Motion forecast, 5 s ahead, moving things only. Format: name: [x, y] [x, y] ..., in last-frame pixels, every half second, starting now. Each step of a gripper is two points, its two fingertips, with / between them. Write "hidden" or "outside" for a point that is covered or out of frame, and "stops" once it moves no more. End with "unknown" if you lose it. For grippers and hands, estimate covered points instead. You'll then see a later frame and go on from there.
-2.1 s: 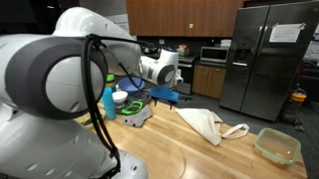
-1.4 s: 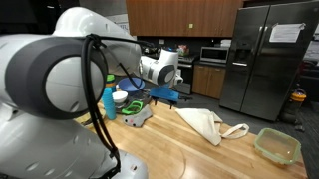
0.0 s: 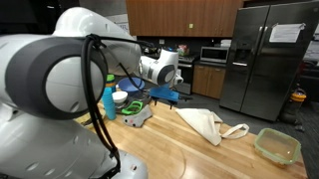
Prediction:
gripper: [170, 109]/[156, 105] [170, 109]/[156, 105] [173, 101]/[159, 98] [182, 96]/[168, 93] [196, 97]/[181, 94] [207, 96]/[191, 95] [209, 96]/[193, 95] [209, 96]/[193, 95] [204, 97]/[189, 95] [205, 102]/[190, 100] [215, 106]/[200, 103]

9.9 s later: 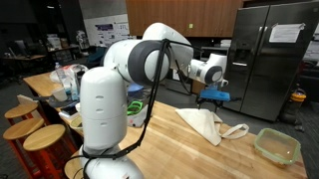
cream cloth tote bag: [205, 124] [205, 124] [205, 124] [205, 124] [205, 124] [205, 124] [205, 124] [203, 123] [196, 119] [187, 115] [183, 114]
gripper: [214, 112]/[200, 109] [214, 112]/[200, 109] [214, 112]/[199, 109] [213, 117]/[199, 114] [218, 120]/[203, 118] [214, 123]/[205, 121] [209, 122]/[208, 122] [205, 121]/[204, 121] [199, 120]/[198, 120] [188, 112]/[187, 112] [185, 114]/[184, 114]

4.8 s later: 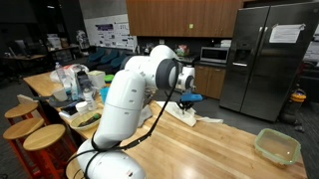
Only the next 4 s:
cream cloth tote bag: [182, 113] [185, 115] [190, 119] [197, 127] [204, 137] [211, 145] [214, 151] [212, 153] [209, 152]
gripper: [185, 113]/[184, 113] [186, 115]/[185, 115] [192, 121]/[191, 121] [198, 130]/[197, 130] [202, 139]/[201, 139] [210, 149]/[209, 148] [209, 153]/[209, 152] [207, 155]/[206, 155] [206, 154]/[206, 154]

